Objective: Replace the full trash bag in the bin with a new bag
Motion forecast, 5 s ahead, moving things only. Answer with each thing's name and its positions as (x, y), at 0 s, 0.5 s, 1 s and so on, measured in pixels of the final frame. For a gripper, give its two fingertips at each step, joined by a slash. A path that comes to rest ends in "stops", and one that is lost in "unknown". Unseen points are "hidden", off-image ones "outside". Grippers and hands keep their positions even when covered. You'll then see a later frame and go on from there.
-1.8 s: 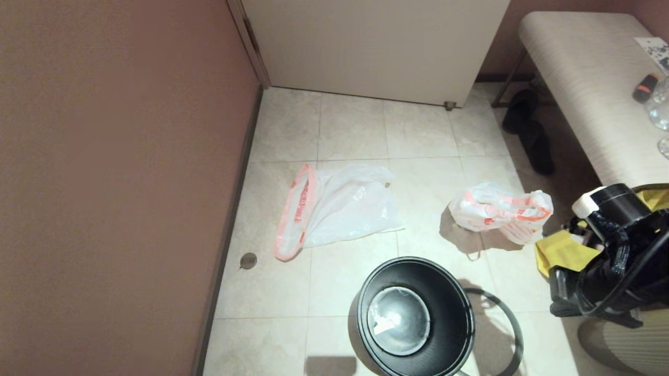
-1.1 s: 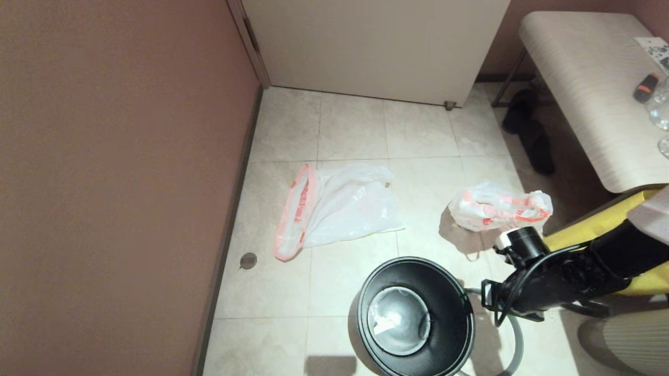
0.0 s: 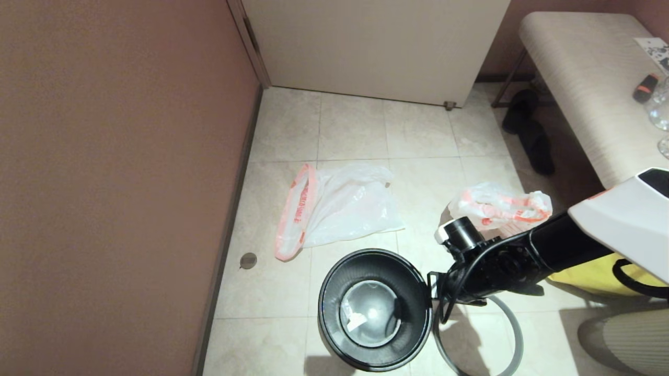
robot's left gripper: outside outside outside outside outside outside outside outside (21, 363)/(22, 363) (148, 223)/(149, 223) (250, 207)/(251, 207)
robot's right gripper: (439, 295)/(440, 295) (495, 280)/(496, 280) (654, 282)/(656, 283) outside outside outside outside stops

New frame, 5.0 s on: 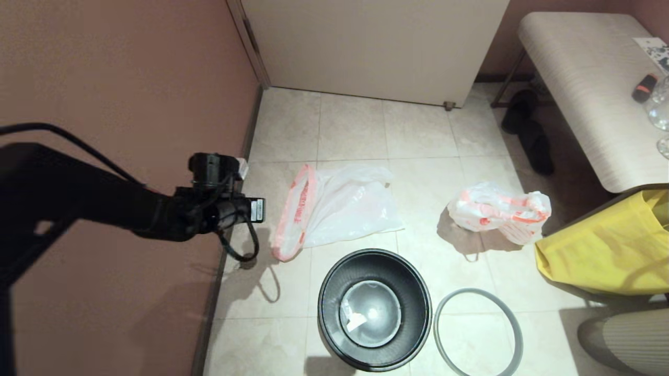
empty white trash bag with red drawstring: (336, 208) (336, 208) (336, 208) (336, 208) (343, 209) (343, 209) (343, 209) (342, 211) (340, 216) (337, 223) (331, 232)
robot's left gripper: (250, 207)/(251, 207) (272, 216)/(290, 216) (291, 233)/(313, 235) (300, 245)/(320, 248) (310, 247)/(311, 247) (308, 253)/(308, 253) (297, 248)/(297, 248) (303, 260)/(303, 261) (302, 281)/(302, 281) (293, 290)/(293, 290) (284, 299)/(285, 299)

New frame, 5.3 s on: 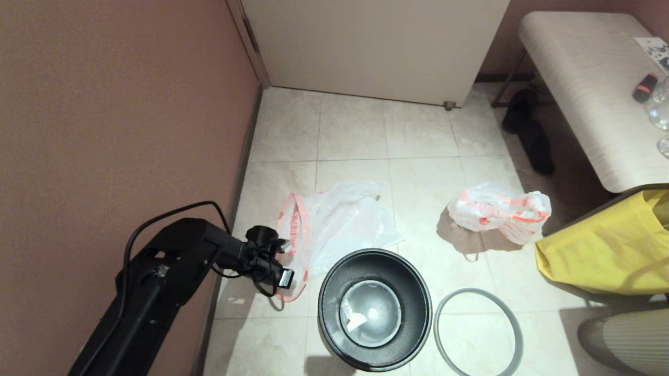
empty white trash bag with red drawstring: (331, 232) (331, 232) (331, 232) (331, 232) (329, 231) (327, 230) (304, 226) (260, 208) (193, 206) (162, 256) (176, 278)
robot's left gripper: (288, 282)/(289, 282) (299, 264)/(307, 264) (293, 243)/(315, 244) (302, 255)/(323, 260) (312, 263)/(313, 263) (302, 251)/(302, 251) (278, 221)/(279, 221) (248, 160)/(249, 160) (135, 151)/(136, 151) (45, 239)/(45, 240) (152, 212)/(153, 213)

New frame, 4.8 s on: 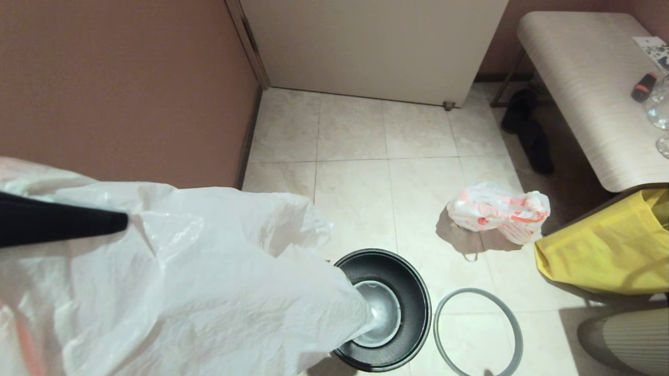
empty white trash bag with red drawstring: (162, 287) (197, 264) (256, 240) (300, 237) (297, 272) (297, 293) (297, 296) (310, 302) (316, 316) (317, 320) (315, 314)
robot's left gripper: (112, 221)/(112, 222) (182, 187)/(182, 188) (270, 129)/(271, 129) (308, 166)/(310, 166) (285, 234)/(286, 235) (299, 235)/(301, 236) (355, 235)/(356, 236) (349, 315)/(351, 316) (346, 341)/(348, 343) (345, 304)/(347, 305) (341, 279)/(343, 279)
robot's right gripper: outside outside outside (658, 256)/(659, 257) (573, 235)/(574, 236) (469, 281)/(470, 281) (437, 294)/(438, 294) (404, 216)/(404, 216) (374, 215)/(375, 216) (378, 254)/(379, 255) (367, 300)/(368, 300)

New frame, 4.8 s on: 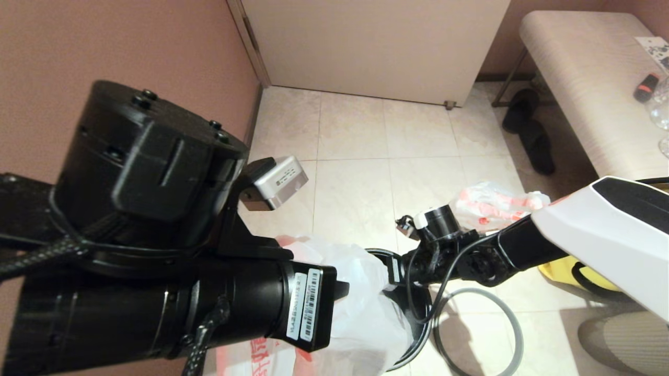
empty white trash bag with red drawstring: (314, 315) (316, 313) (319, 310) (321, 308) (317, 315) (329, 312) (346, 311) (361, 315) (353, 329) (350, 327) (347, 325)
robot's left gripper: (343, 285)/(344, 285) (346, 261)/(347, 261) (364, 257)/(365, 257) (361, 263)/(362, 263) (344, 297)/(344, 298) (381, 273)/(381, 273) (407, 263)/(408, 264) (400, 258)/(431, 268) (369, 293)/(427, 313) (323, 327)/(372, 348) (296, 370)/(297, 371)
robot's right gripper: (376, 280)/(377, 280) (365, 309)/(366, 309) (366, 310)/(367, 310) (370, 301)/(370, 301) (412, 316)/(413, 317) (466, 280)/(467, 281) (479, 259)/(479, 259) (491, 262)/(492, 263) (496, 271)/(497, 271) (498, 278)/(499, 278) (493, 280)/(494, 281)

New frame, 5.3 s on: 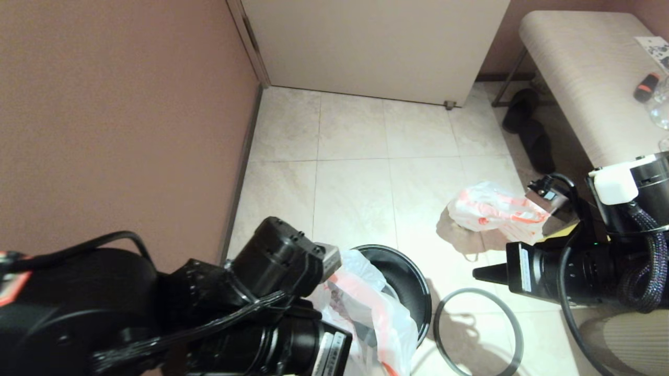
empty white trash bag with red drawstring: (345, 324) (358, 328) (369, 315) (379, 301) (390, 287) (390, 280) (391, 281) (391, 283) (390, 283) (388, 285) (386, 288)
robot's left gripper: (343, 339)/(344, 340) (398, 292)/(399, 293) (393, 260)/(393, 260) (379, 246)/(380, 246) (375, 240)/(376, 240) (370, 225)/(370, 225) (375, 229)/(376, 229) (377, 227)/(378, 227) (361, 234)/(362, 234) (347, 302)/(348, 302) (334, 342)/(353, 342)
robot's right gripper: (475, 273)/(476, 273) (464, 281)/(465, 281) (466, 289)/(467, 289) (472, 292)/(472, 292) (459, 315)/(476, 308) (443, 312)/(473, 301) (438, 315)/(474, 303) (431, 311)/(469, 301) (436, 314)/(449, 310) (434, 313)/(435, 313) (430, 316)/(431, 315)

